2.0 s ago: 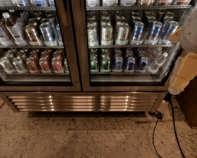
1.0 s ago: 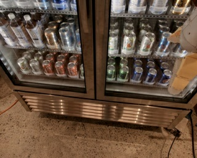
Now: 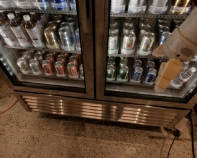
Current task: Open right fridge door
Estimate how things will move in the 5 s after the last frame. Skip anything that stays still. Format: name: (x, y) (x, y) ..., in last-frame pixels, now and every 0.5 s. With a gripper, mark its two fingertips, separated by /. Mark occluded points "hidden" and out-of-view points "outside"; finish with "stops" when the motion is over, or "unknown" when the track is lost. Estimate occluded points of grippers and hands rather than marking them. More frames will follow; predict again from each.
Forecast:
robot gripper with yellow fingers: (152, 54)/(157, 91) (142, 58)/(152, 92) (138, 59)/(148, 91) (131, 60)/(149, 91) (124, 61)/(143, 89) (128, 60)/(137, 92) (128, 61)/(136, 94) (126, 63)/(136, 95) (123, 65)/(136, 97) (123, 64)/(135, 95) (124, 61)/(136, 94)

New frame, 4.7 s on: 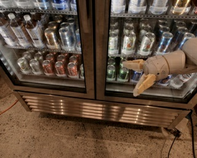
robot gripper with yellow fingers: (123, 64)/(135, 95) (124, 60)/(137, 94) (124, 60)/(136, 94) (122, 60)/(134, 94) (121, 61)/(131, 95) (121, 62)/(132, 94) (120, 58)/(133, 92) (119, 51)/(135, 90) (122, 47)/(132, 89) (125, 45)/(129, 88) (125, 38)/(125, 83)

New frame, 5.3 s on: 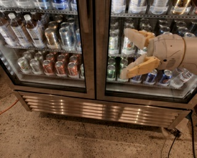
steel-framed glass fridge door: (147, 52) (147, 52) (147, 52) (148, 56) (146, 58) (142, 58) (142, 58) (145, 58) (153, 60) stops
robot gripper with yellow fingers: (125, 31)/(122, 77) (123, 31)/(123, 76) (117, 31)/(125, 74) (117, 31)/(125, 75) (117, 31)/(125, 75) (115, 27)/(123, 68) (109, 24)/(115, 62) (106, 24)/(110, 62) (112, 22)/(110, 60) (110, 24)/(102, 51) (109, 25)/(99, 41)

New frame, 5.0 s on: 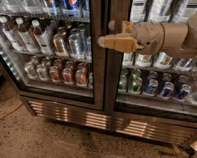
steel-framed glass fridge door: (152, 61) (151, 59) (138, 57) (119, 55) (100, 53) (100, 53) (100, 53) (101, 53) (101, 53) (102, 54) (105, 52)
robot gripper with yellow fingers: (109, 25)/(99, 41) (106, 27)/(100, 38) (103, 29)/(100, 38) (101, 33)/(99, 39) (98, 36)/(98, 39) (97, 44)/(97, 47) (95, 60)/(94, 63) (93, 81)/(92, 85) (92, 89)/(92, 92) (86, 100)/(86, 104) (83, 105)/(83, 108)

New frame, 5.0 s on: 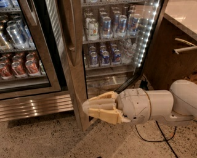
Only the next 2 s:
steel-framed glass fridge door: (105, 52) (147, 56) (164, 57) (167, 56) (171, 55)

